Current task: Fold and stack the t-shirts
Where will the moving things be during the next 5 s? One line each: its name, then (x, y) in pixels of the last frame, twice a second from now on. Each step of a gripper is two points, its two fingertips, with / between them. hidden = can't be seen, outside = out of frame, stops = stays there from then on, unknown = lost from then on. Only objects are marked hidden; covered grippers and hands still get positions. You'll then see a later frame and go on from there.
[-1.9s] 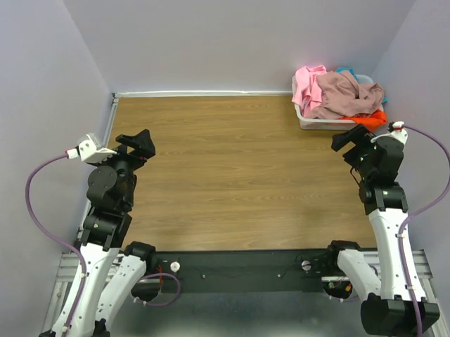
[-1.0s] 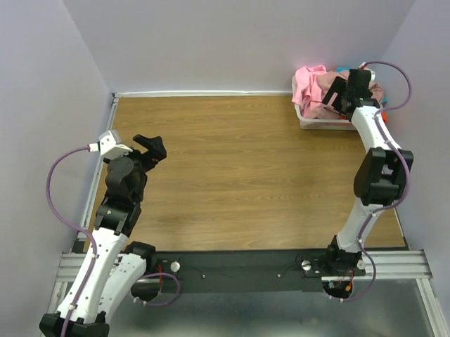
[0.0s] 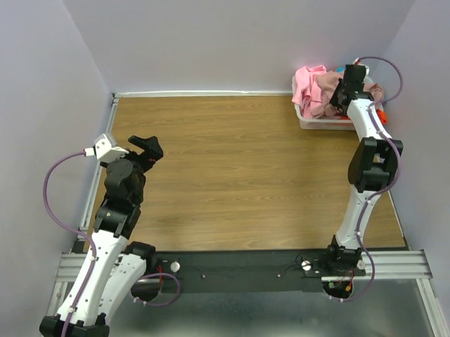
dusty pink printed t-shirt: (344, 95) (339, 87) (305, 84) (270, 102) (266, 133) (261, 164) (262, 165) (264, 165) (262, 165) (211, 181) (201, 185)
robot's left gripper: (135, 150)/(154, 137) (135, 150)/(154, 137) (137, 149)/(156, 136) (140, 150)/(159, 139) (144, 154)/(163, 144) (188, 180)/(207, 177) (224, 174)/(244, 175) (232, 176)/(244, 177) (228, 166)/(228, 166) (190, 171)/(190, 171) (185, 175)/(185, 175)
robot's right gripper: (335, 102)/(335, 102) (355, 56)/(355, 56) (331, 19)/(331, 19) (239, 41)/(239, 41) (283, 118)/(285, 119) (305, 145)/(326, 155) (308, 156)/(329, 167) (307, 158)/(328, 168) (305, 161)/(327, 170) (262, 167)/(283, 168) (230, 161)/(249, 150)

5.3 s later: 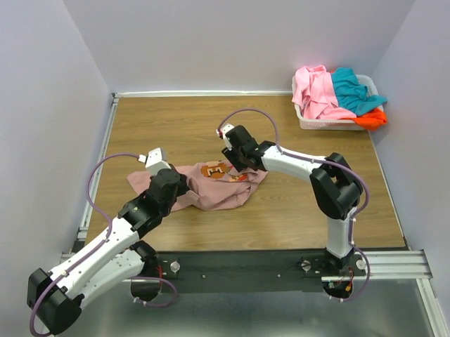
dusty pink printed t-shirt: (201, 185) (204, 180) (218, 165) (224, 164) (218, 154) (222, 134) (228, 143) (231, 162) (231, 162) (232, 167) (241, 188)
robot's left gripper: (184, 176)/(184, 176) (181, 175)/(181, 175) (154, 146)/(154, 146) (86, 134)/(86, 134) (149, 118)/(149, 118) (119, 69)/(119, 69) (144, 133)/(144, 133) (149, 154)/(168, 143) (217, 181)/(237, 180) (233, 201)/(252, 203) (270, 240)/(284, 252)
robot's right gripper: (238, 164)/(246, 156) (256, 151)/(257, 151) (304, 123)/(304, 123) (375, 95)/(375, 95) (322, 99)/(322, 99) (338, 59)/(338, 59) (326, 113)/(326, 113) (301, 144)/(324, 147) (261, 174)/(282, 176) (265, 183)/(284, 189) (292, 178)/(312, 188)

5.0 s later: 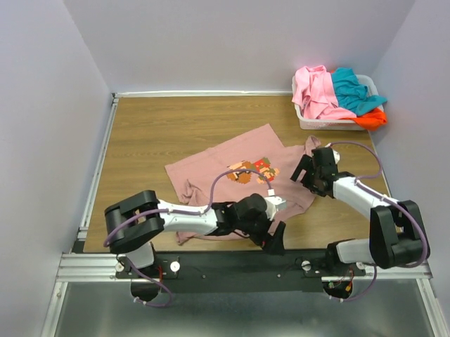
dusty pink printed t-shirt: (241, 188) (241, 188) (241, 188) (242, 175) (244, 157) stops
robot's left gripper: (270, 240)/(284, 252) (218, 163)/(238, 164) (196, 170)/(215, 166) (195, 177)/(214, 172) (219, 186)/(237, 184) (188, 189)/(207, 181) (185, 202)/(202, 195) (199, 199)/(210, 197) (197, 212)/(207, 209) (207, 207)/(207, 207) (188, 189)/(188, 189)
robot's right gripper: (292, 178)/(312, 188) (292, 170)/(313, 178) (287, 180)/(308, 188) (260, 148)/(281, 150) (245, 120)/(264, 119) (270, 113)/(294, 117) (288, 151)/(309, 161) (294, 152)/(315, 162) (296, 152)/(317, 162) (291, 159)/(312, 168) (257, 219)/(279, 215)

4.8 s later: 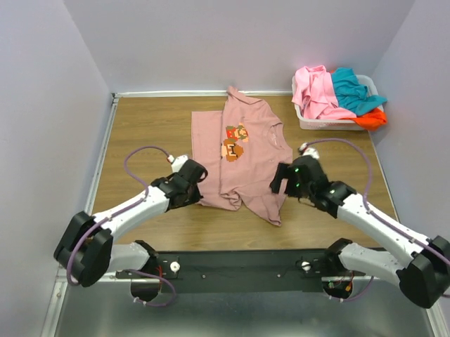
dusty pink printed t-shirt: (244, 157) (243, 156) (241, 155) (241, 149) (246, 124) (227, 105) (223, 155) (241, 181) (227, 171) (223, 161) (222, 161)
robot's left gripper: (196, 198)/(196, 198) (187, 190)/(187, 190) (187, 189)/(187, 189) (186, 183)/(186, 183) (168, 114)/(168, 114) (105, 48)/(105, 48) (5, 102)/(5, 102) (127, 81)/(127, 81) (154, 119)/(154, 119) (152, 105)/(152, 105) (145, 94)/(161, 86)
robot's right gripper: (271, 185)/(292, 188) (257, 233)/(277, 225) (257, 223)/(273, 220) (284, 205)/(284, 205) (315, 123)/(315, 123) (374, 56)/(374, 56) outside (346, 44)/(346, 44) (281, 101)/(281, 101) (275, 96)/(275, 96) (268, 85)/(277, 83)

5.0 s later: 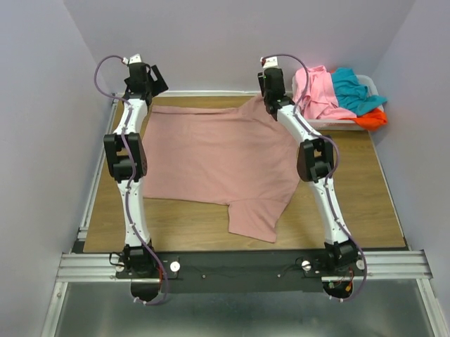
dusty pink printed t-shirt: (221, 161) (221, 161) (222, 161) (224, 159) (228, 158) (228, 158) (228, 157) (228, 157) (228, 157) (228, 167) (226, 166)
robot's left gripper: (145, 93)/(162, 85) (139, 111)/(157, 100) (146, 176)/(162, 162) (135, 188)/(150, 170) (134, 204)/(147, 185) (142, 194)/(142, 194) (142, 192)/(142, 192) (137, 179)/(137, 179) (137, 179)/(137, 179) (133, 184)/(133, 184) (133, 186)/(133, 186)
robot's right gripper: (267, 85)/(278, 83) (261, 89)/(284, 86) (254, 165)/(275, 166) (264, 161)/(284, 167) (266, 160)/(286, 167) (268, 158)/(288, 164) (261, 170)/(282, 173) (258, 233)/(279, 226) (268, 230)/(272, 229) (271, 246)/(271, 246) (272, 228)/(272, 228)

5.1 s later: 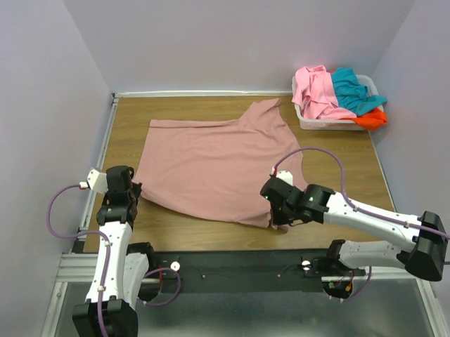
dusty pink printed t-shirt: (226, 166) (224, 161) (225, 157) stops
robot's left gripper: (133, 186)/(133, 186) (134, 178)/(134, 178) (135, 170)/(135, 170) (138, 167)/(138, 167) (129, 168)/(140, 149) (133, 165)/(147, 148) (140, 171)/(155, 156) (140, 170)/(156, 155) (143, 169)/(159, 154) (145, 169)/(161, 155) (146, 170)/(162, 156)
robot's right gripper: (274, 219)/(274, 219) (277, 185)/(277, 185) (277, 172)/(277, 172) (276, 163)/(276, 163) (267, 153)/(289, 153) (255, 178)/(275, 180) (246, 177)/(263, 178) (236, 157)/(254, 159) (239, 149)/(257, 149) (247, 164)/(263, 161) (256, 164)/(256, 164)

